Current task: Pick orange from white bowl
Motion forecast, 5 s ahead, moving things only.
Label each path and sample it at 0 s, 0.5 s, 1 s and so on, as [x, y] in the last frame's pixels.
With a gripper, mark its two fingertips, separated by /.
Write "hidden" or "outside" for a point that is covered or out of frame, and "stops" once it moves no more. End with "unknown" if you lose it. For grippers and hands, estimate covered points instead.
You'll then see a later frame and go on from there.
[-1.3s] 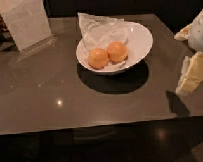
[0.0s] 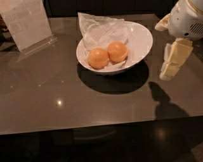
robot gripper: [164, 78]/[156, 28] [151, 70]/[143, 25] [141, 64]/[132, 22] [135, 59]/[127, 20] [127, 53]/[122, 25] [125, 50]/[123, 31] [124, 56]/[121, 30] [120, 59]/[117, 34] [117, 62]/[115, 38] [116, 62]/[114, 41] [115, 62]/[114, 44]

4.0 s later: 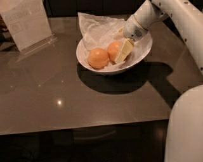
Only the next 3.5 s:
orange: [117, 52] [117, 52] [117, 53] [118, 53] [123, 47] [128, 40] [132, 38] [135, 39]
robot gripper: [117, 62]/[115, 38] [116, 62]/[114, 41] [115, 62]/[114, 44] [115, 62]/[115, 45] [120, 58]/[121, 40] [124, 52]/[126, 33] [128, 51]/[130, 30] [130, 51]/[132, 31]

